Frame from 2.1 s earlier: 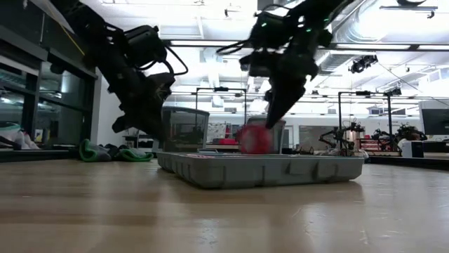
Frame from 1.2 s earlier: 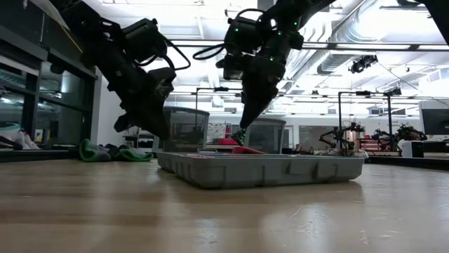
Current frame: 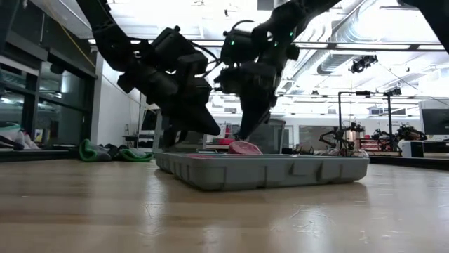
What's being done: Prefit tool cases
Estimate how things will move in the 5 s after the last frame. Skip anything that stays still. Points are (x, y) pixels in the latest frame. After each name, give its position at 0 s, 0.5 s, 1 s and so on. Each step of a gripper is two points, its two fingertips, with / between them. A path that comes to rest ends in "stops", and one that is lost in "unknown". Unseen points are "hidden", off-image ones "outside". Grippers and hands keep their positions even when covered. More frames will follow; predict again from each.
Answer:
red tape measure: (246, 150) (245, 150) (257, 151) (266, 151) (267, 151) (267, 151) (267, 151) (269, 150) (268, 149) (257, 133) (246, 121)
grey plastic tool case: (261, 169) (261, 169) (274, 171) (284, 172) (284, 172) (284, 172) (283, 174) (281, 177) stops
robot's left gripper: (219, 132)/(219, 131) (226, 134)/(226, 133) (243, 147)/(243, 146) (242, 141)/(242, 140) (244, 134)/(245, 132) (246, 135)/(247, 133) (248, 146)/(249, 144) (260, 145)/(261, 144) (258, 141)/(258, 140) (231, 136)/(231, 136) (194, 167)/(194, 167)
robot's right gripper: (243, 141)/(243, 141) (243, 138)/(243, 138) (250, 144)/(250, 144) (260, 128)/(260, 128) (271, 127)/(273, 137) (268, 135)/(271, 145) (271, 140)/(273, 151) (268, 138)/(270, 147) (266, 138)/(266, 138) (258, 105)/(258, 105) (240, 98)/(240, 98)

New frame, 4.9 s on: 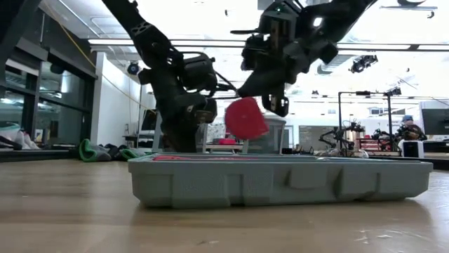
red tape measure: (246, 118) (243, 135) (266, 144) (275, 145) (267, 144) (262, 146) (271, 154) (271, 155) (271, 155) (266, 152) (258, 146)
grey plastic tool case: (279, 179) (279, 179) (276, 182) (273, 185) (265, 189) (256, 193) stops
robot's left gripper: (196, 166)/(196, 166) (193, 168)/(193, 168) (193, 168)/(193, 168) (185, 170)/(185, 170) (183, 171)/(183, 171) (189, 171)/(189, 171) stops
robot's right gripper: (245, 95)/(245, 95) (246, 125)/(246, 125) (284, 146)/(284, 146) (265, 125)/(265, 125) (252, 141)/(252, 141) (247, 132)/(247, 132) (263, 138)/(263, 142) (247, 141)/(251, 150) (240, 146)/(241, 147) (239, 132)/(239, 133) (244, 131)/(244, 131)

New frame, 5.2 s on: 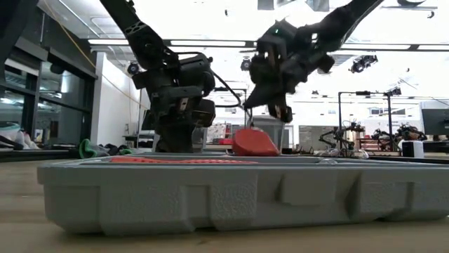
red tape measure: (255, 143) (250, 136) (276, 119) (290, 131) (289, 134) (306, 137) (318, 140) (290, 136) (269, 133) (276, 134) (276, 134)
grey plastic tool case: (256, 193) (256, 193) (242, 204) (251, 204) (256, 204) stops
robot's left gripper: (185, 175)/(185, 175) (180, 178)/(180, 178) (194, 179)/(194, 179) (201, 181)/(201, 181) (203, 180)/(203, 180) (204, 180)/(204, 180) (204, 180)/(204, 180) (204, 180)/(204, 180) (202, 186)/(202, 186) stops
robot's right gripper: (245, 110)/(245, 110) (239, 81)/(239, 81) (261, 57)/(261, 57) (278, 46)/(278, 46) (288, 62)/(288, 62) (274, 69)/(274, 69) (302, 73)/(302, 73) (265, 35)/(265, 35) (276, 74)/(276, 74) (310, 96)/(310, 96) (258, 39)/(258, 39)

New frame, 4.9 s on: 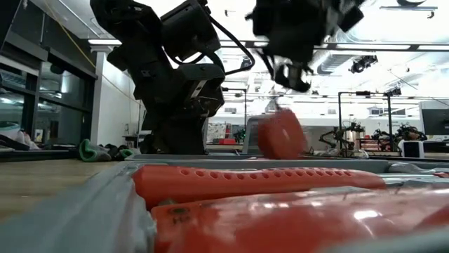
red tape measure: (282, 136) (251, 126) (225, 111) (262, 129) (259, 137) (256, 145) (265, 150) (276, 153) (281, 155) stops
grey plastic tool case: (256, 204) (256, 204) (256, 204) (256, 204) (272, 202) (288, 200) (295, 200) (296, 200) (296, 200) (296, 200) (302, 199)
robot's left gripper: (201, 188)/(201, 188) (203, 187)/(203, 187) (191, 193)/(191, 193) (177, 197)/(177, 197) (162, 203)/(162, 203) (158, 205)/(158, 205) (158, 205)/(158, 205) (161, 204)/(161, 204) stops
robot's right gripper: (274, 62)/(274, 62) (248, 38)/(248, 38) (240, 27)/(240, 27) (238, 49)/(238, 49) (232, 50)/(232, 50) (272, 84)/(272, 84) (298, 107)/(298, 107) (291, 121)/(291, 121) (286, 124)/(286, 124) (309, 140)/(311, 145) (361, 145)/(367, 150)

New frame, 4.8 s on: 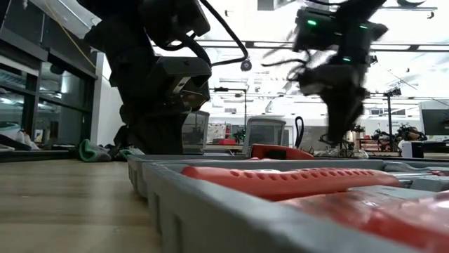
red tape measure: (283, 155) (284, 155) (291, 156) (297, 156) (319, 155) (333, 155) (335, 155) (324, 156) (311, 156) (304, 155) (315, 155)
grey plastic tool case: (297, 200) (309, 199) (315, 198) (321, 198) (334, 195) (341, 194) (342, 194) (350, 190) (363, 183) (370, 178) (372, 177)
robot's left gripper: (161, 204)/(161, 204) (172, 201)/(172, 201) (175, 200)/(175, 200) (176, 200)/(176, 200) (219, 175)/(219, 175) (238, 147)/(238, 147) (229, 158)/(229, 158) (225, 171)/(225, 171) stops
robot's right gripper: (325, 141)/(329, 144) (329, 108)/(334, 118) (302, 117)/(302, 117) (307, 159)/(307, 159) (307, 150)/(307, 150) (357, 140)/(357, 140) (347, 156)/(347, 156) (313, 164)/(313, 164) (286, 162)/(286, 162) (278, 163)/(278, 163) (284, 145)/(284, 145)

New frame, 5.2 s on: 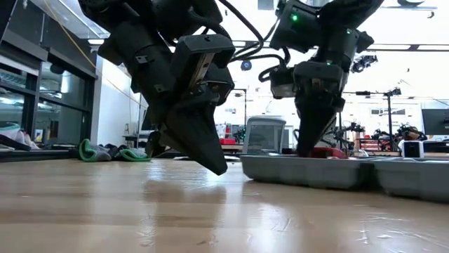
red tape measure: (323, 155) (324, 155) (324, 155) (316, 155) (308, 155) (305, 155) stops
grey plastic tool case: (373, 176) (373, 176) (373, 176) (368, 176) (362, 176) (360, 176) (355, 177) (341, 179) (328, 182) (332, 181) (334, 179)
robot's left gripper: (224, 172)/(224, 172) (225, 172)/(225, 172) (223, 174)/(223, 174) (223, 174)/(223, 174) (223, 174)/(223, 174) (263, 138)/(263, 138) (270, 148)/(270, 148) (260, 171)/(260, 171) (256, 174)/(256, 174) (259, 158)/(259, 158) (286, 146)/(286, 146)
robot's right gripper: (299, 154)/(299, 154) (305, 133)/(305, 133) (318, 137)/(318, 137) (317, 157)/(317, 157) (314, 167)/(314, 167) (313, 168)/(313, 168) (313, 168)/(313, 168) (313, 168)/(313, 168) (323, 169)/(323, 169) (322, 157)/(322, 157) (318, 156)/(318, 156)

